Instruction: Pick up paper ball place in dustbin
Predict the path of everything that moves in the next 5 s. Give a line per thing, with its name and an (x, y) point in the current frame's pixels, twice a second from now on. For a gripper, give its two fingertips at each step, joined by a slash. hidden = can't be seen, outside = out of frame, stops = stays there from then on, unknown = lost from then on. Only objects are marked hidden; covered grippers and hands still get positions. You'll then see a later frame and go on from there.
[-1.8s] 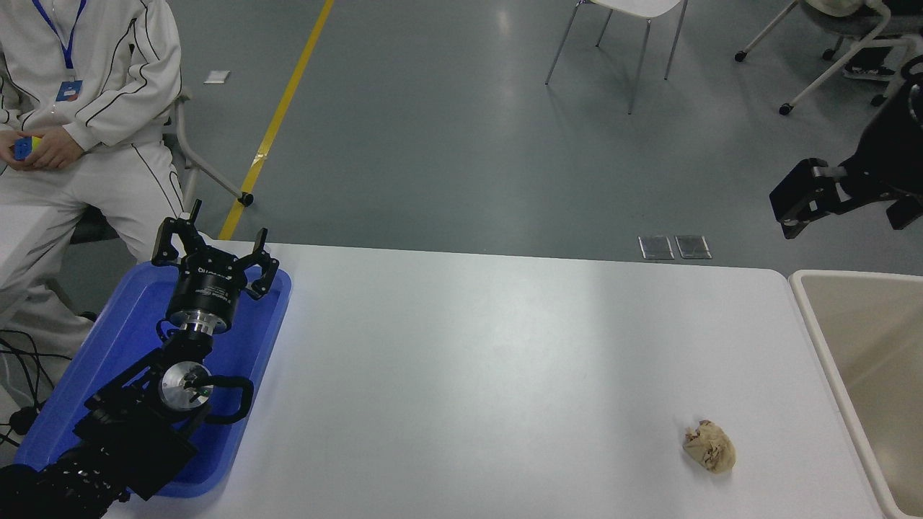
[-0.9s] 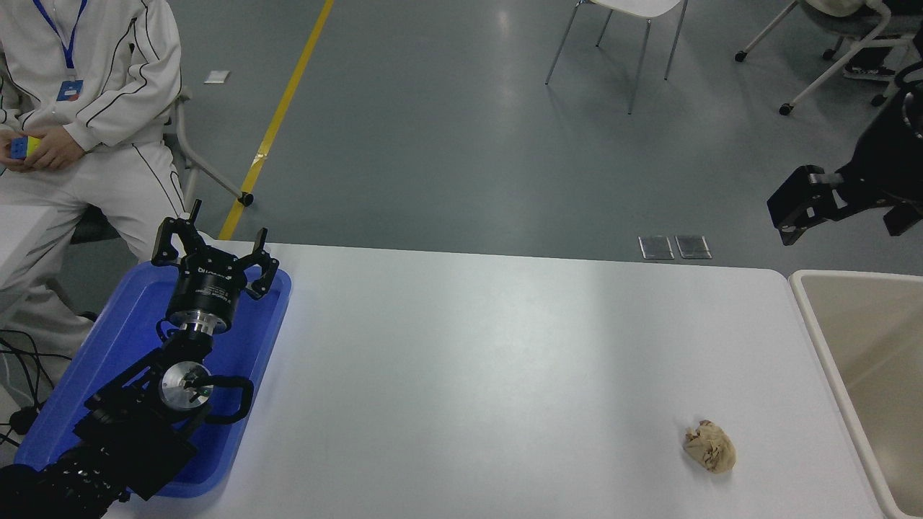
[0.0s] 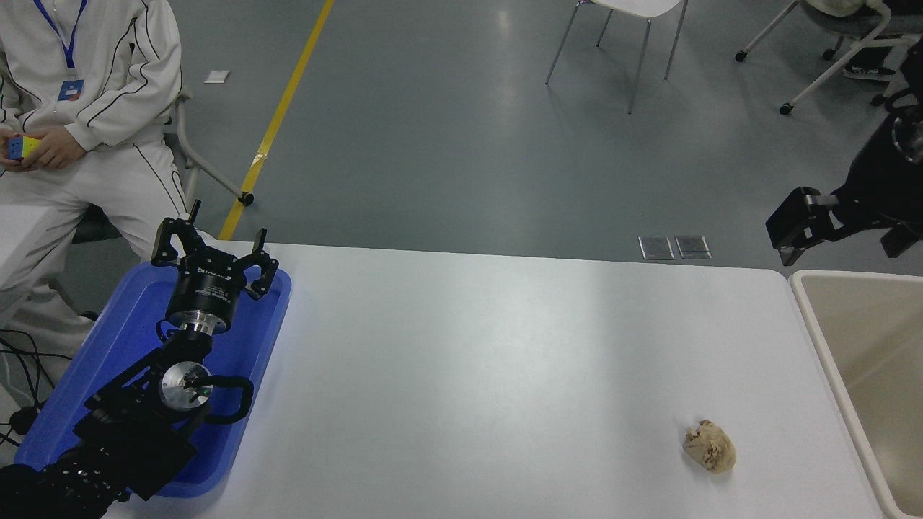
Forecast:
crumpled brown paper ball: (710, 447) (710, 447) (710, 447) (710, 447) (710, 447) (713, 449) (716, 452) (723, 454) (725, 455) (724, 459) (727, 448)
robot's right gripper: (790, 255)/(888, 248) (759, 312)/(846, 309) (703, 355)/(774, 355) (688, 397)/(752, 396) (689, 420)/(751, 420) (693, 433)/(754, 437) (697, 442)/(758, 446) (700, 444)/(756, 449) (712, 453)/(741, 455) (728, 462)/(728, 462) (728, 451)/(728, 451)

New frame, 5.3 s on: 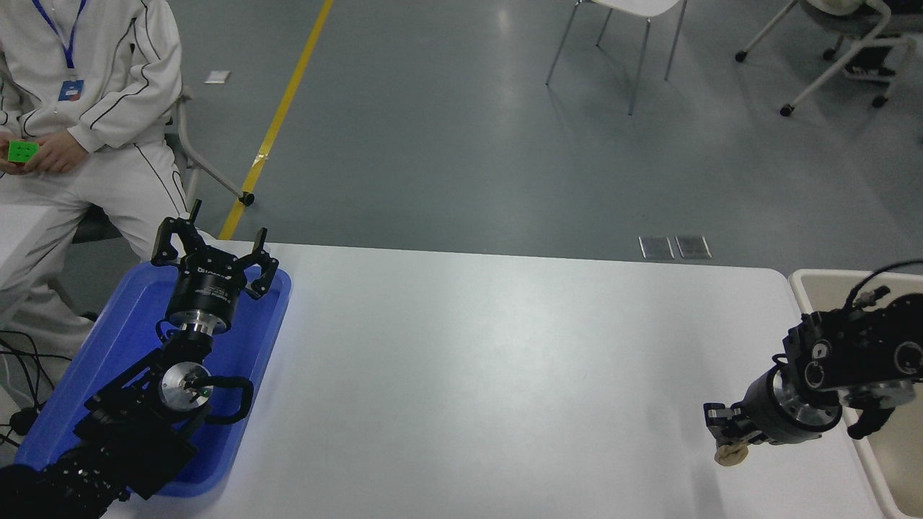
crumpled brown paper ball: (730, 440) (747, 407) (765, 359) (788, 310) (829, 315) (907, 352) hidden hidden hidden hidden hidden
robot's right gripper: (729, 441)/(729, 441) (743, 409)/(743, 409) (762, 360)/(762, 360) (786, 307)/(786, 307) (825, 315)/(825, 315) outside outside outside outside outside outside

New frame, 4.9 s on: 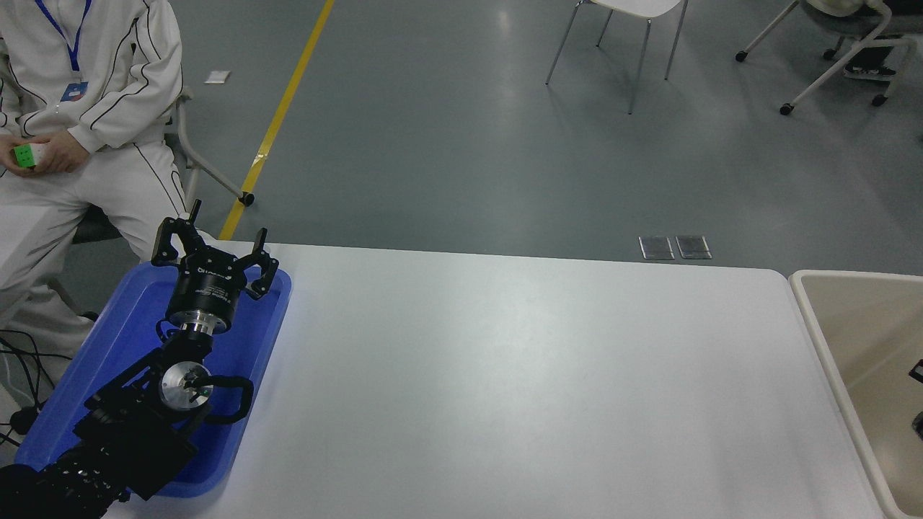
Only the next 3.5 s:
robot's right gripper: outside outside outside outside (884, 301)/(858, 354) (824, 236)/(773, 275) (772, 218)/(718, 253) unknown

